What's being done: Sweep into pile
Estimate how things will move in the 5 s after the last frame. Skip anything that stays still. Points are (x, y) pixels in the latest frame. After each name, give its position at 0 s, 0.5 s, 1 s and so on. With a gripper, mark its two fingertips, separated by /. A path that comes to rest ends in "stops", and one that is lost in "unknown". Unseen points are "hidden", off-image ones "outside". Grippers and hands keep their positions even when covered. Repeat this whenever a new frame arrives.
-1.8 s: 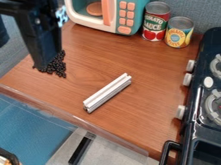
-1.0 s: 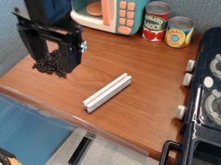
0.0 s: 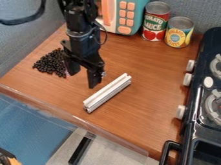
silver aluminum bar: (107, 93) (107, 93) (107, 93) (107, 93) (107, 93) (104, 91) (88, 74) (65, 52) (46, 37) (37, 37) (33, 47)
black robot gripper: (75, 73)/(93, 87) (85, 81)/(103, 96) (92, 85)/(111, 100) (96, 85)/(114, 99) (99, 88)/(114, 99) (98, 90)/(108, 96) (82, 75)/(93, 80) (59, 54)/(70, 58) (40, 40)/(51, 43) (31, 39)/(42, 43) (27, 49)/(38, 53)

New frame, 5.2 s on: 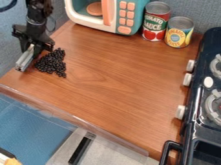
silver aluminum bar: (31, 52) (32, 54) (33, 56) (38, 61) (45, 63) (62, 69) (77, 73) (95, 77) (97, 70) (80, 54) (64, 37)
pile of black beans: (52, 63) (52, 63) (53, 64) (55, 65) (60, 67) (75, 72) (88, 77) (105, 83) (114, 85) (116, 84) (119, 83)
black robot gripper: (25, 53)/(36, 58) (26, 55)/(36, 60) (27, 57)/(38, 62) (32, 62)/(43, 66) (39, 63)/(50, 68) (56, 68)/(68, 73) (71, 73)/(83, 78) (89, 78)/(101, 81) (90, 73)/(103, 76) (74, 57)/(87, 59) (57, 40)/(70, 42)

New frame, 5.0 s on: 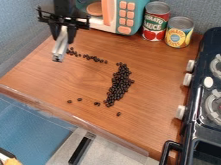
silver aluminum bar: (64, 37) (52, 37) (47, 38) (49, 43) (52, 48) (57, 53) (66, 55) (78, 57) (92, 62) (106, 67) (97, 57)
black robot gripper: (57, 40)/(70, 42) (46, 39)/(58, 43) (41, 39)/(51, 44) (43, 43)/(53, 49) (46, 48)/(56, 54) (51, 52)/(60, 59) (60, 54)/(69, 61) (72, 56)/(82, 63) (86, 61)/(96, 68) (100, 66)/(110, 73) (90, 57)/(100, 63)

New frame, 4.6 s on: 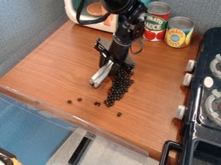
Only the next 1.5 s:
silver aluminum bar: (109, 68) (93, 54) (73, 44) (62, 54)
black robot gripper: (103, 67)/(113, 74) (87, 55)/(97, 60) (67, 46)/(78, 49) (56, 56)/(67, 58)

